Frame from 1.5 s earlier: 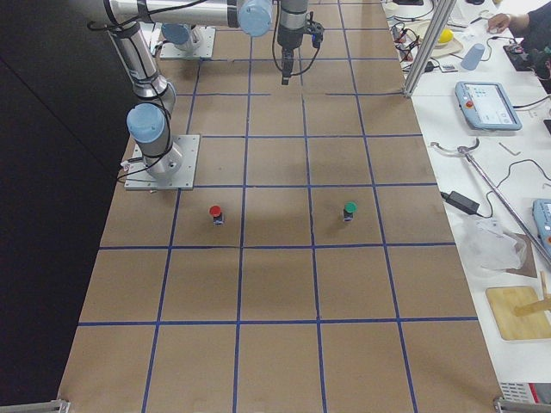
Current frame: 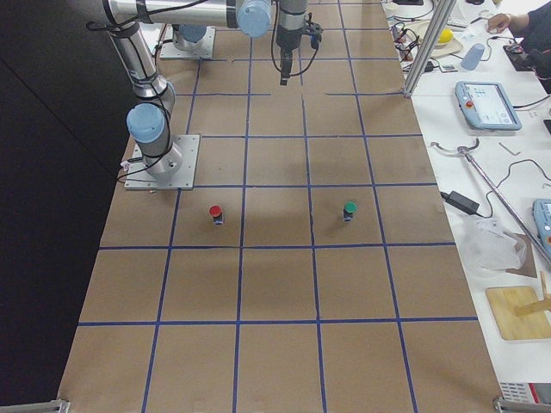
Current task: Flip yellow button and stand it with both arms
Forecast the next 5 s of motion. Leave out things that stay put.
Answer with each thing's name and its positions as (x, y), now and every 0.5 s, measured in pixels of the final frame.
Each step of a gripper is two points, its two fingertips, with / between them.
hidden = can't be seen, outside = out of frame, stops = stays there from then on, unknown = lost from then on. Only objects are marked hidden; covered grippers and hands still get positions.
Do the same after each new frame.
robot gripper: (283, 85)/(283, 81) (283, 85)/(283, 81) (283, 85)/(283, 81) (282, 85)/(282, 81) (283, 85)/(283, 81) (284, 86)/(284, 82) (283, 76)/(281, 71) (285, 55)/(281, 51) (287, 34)/(281, 30) (292, 21)/(283, 18) (296, 7)/(285, 7)

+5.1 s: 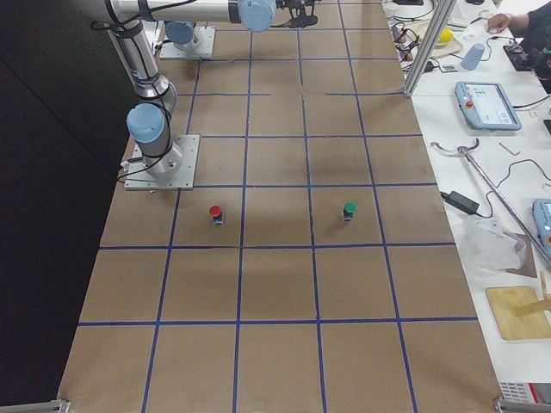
yellow push button: hidden hidden hidden hidden hidden hidden hidden hidden (290, 83) (280, 126) (273, 164)
robot gripper: (297, 4)/(285, 4) outside outside outside outside outside (291, 3)/(284, 3) (292, 33)/(285, 32) (292, 84)/(285, 81) (279, 130)/(275, 126) (273, 168)/(272, 163)

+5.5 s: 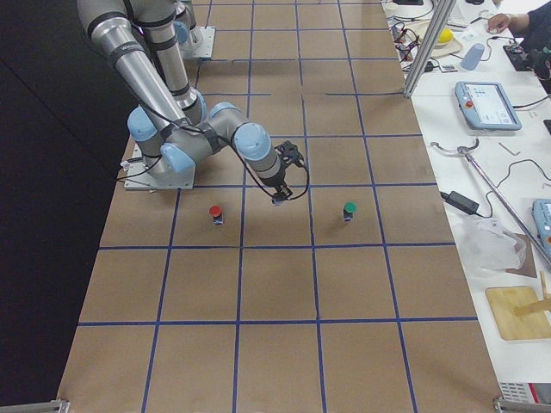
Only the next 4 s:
yellow push button: (279, 197) (282, 200) (284, 202) (287, 205) (286, 207) (285, 210) stops
robot gripper: (279, 200)/(282, 195) (281, 203)/(284, 198) (283, 206)/(287, 201) (285, 209)/(289, 204) (287, 210)/(291, 205) (288, 211)/(293, 205) (289, 203)/(295, 197) (289, 155)/(291, 150) (288, 107)/(288, 102)

